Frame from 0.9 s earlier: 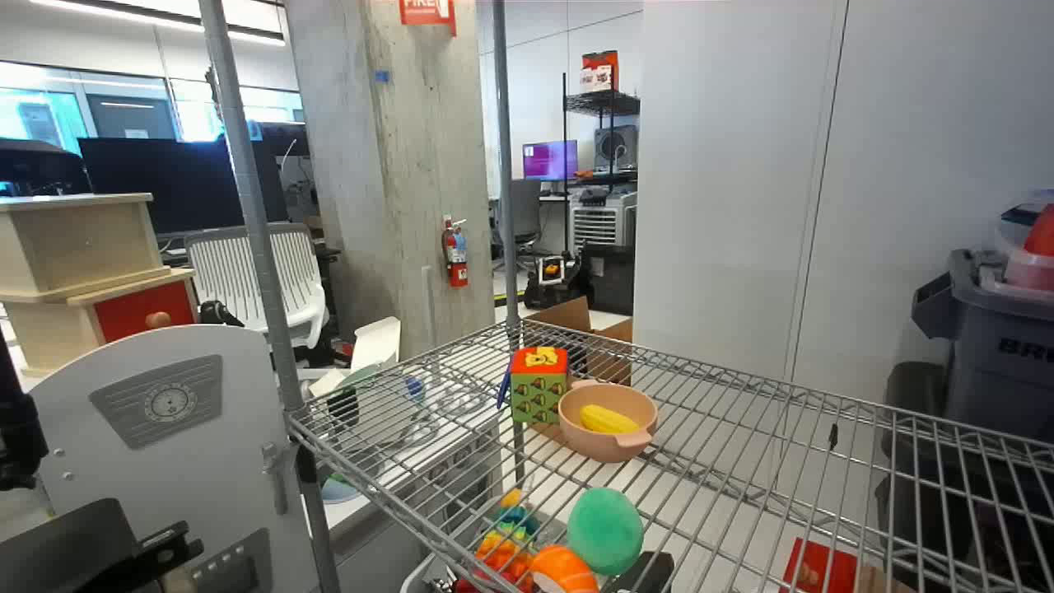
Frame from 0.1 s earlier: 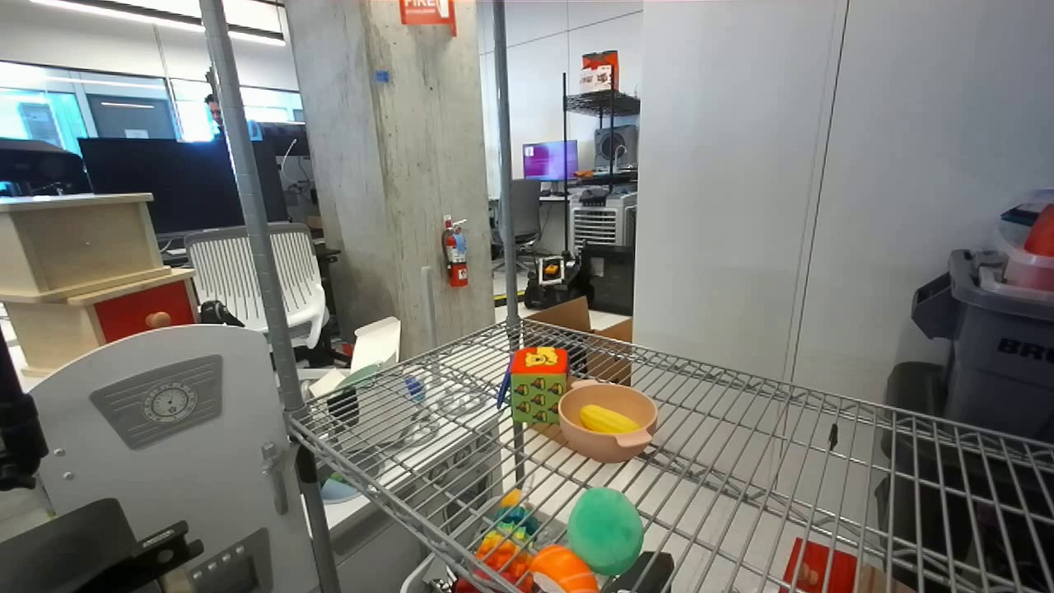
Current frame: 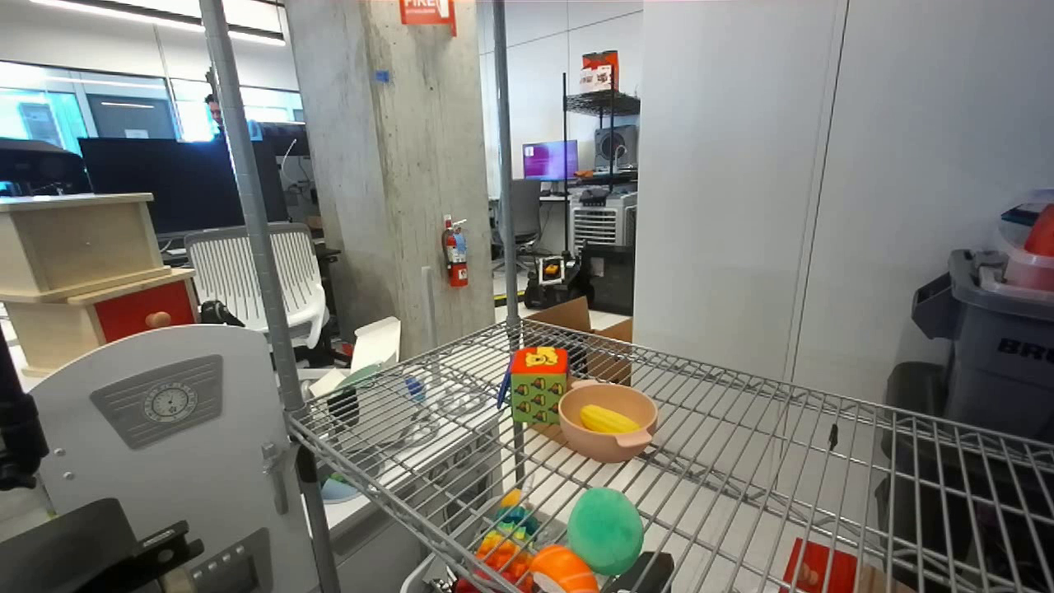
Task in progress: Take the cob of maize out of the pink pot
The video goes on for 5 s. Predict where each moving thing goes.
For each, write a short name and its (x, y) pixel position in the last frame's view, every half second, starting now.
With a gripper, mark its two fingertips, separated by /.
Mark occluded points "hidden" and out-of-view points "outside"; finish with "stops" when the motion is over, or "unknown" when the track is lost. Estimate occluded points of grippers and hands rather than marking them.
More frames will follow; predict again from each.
yellow corn cob: (608, 420) (608, 420) (608, 420) (608, 420) (608, 420) (608, 420) (610, 418) (614, 420) (614, 423) (596, 417) (559, 404)
gripper: outside outside/(280, 77) (510, 269)/(490, 236) (589, 316)/(587, 280) (613, 372)/(630, 341) (610, 411)/(637, 386) (595, 435)/(626, 414) (600, 437)/(629, 416) (609, 447)/(622, 437) (602, 435)/(611, 427) (575, 391)/(581, 384)

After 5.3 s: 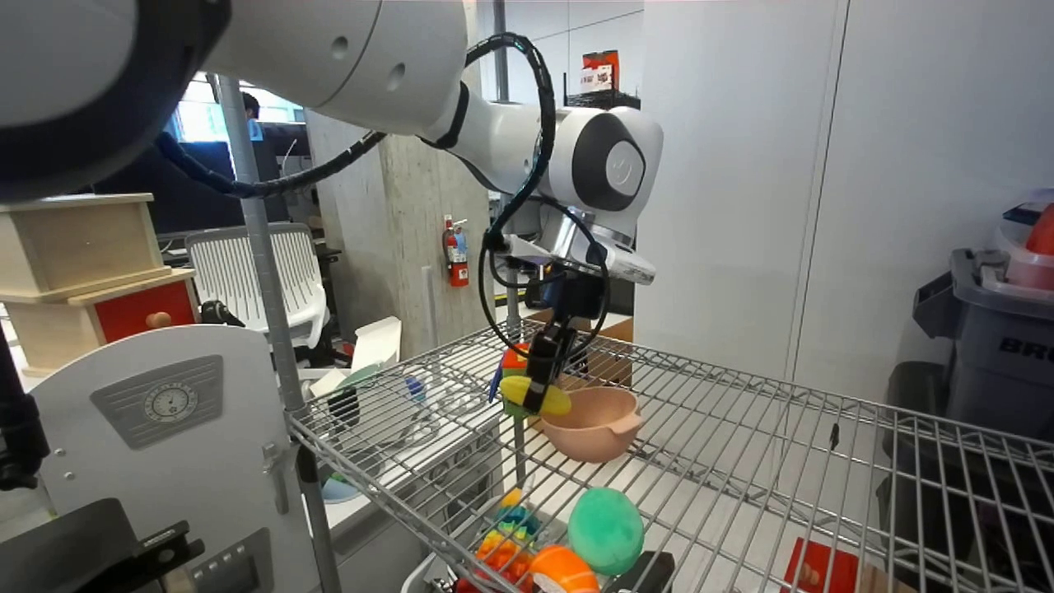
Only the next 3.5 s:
yellow corn cob: (535, 395) (501, 424) (484, 416) (479, 388) (484, 385) (486, 407) (462, 453) (466, 453)
pink pot: (590, 422) (555, 422) (545, 436) (557, 456) stops
gripper: (535, 407)/(541, 402) (496, 443)/(500, 439) (481, 433)/(485, 431) (477, 384)/(479, 382) (485, 396)/(486, 395) (490, 415)/(491, 414) (491, 413)/(491, 410) (525, 381)/(516, 377)

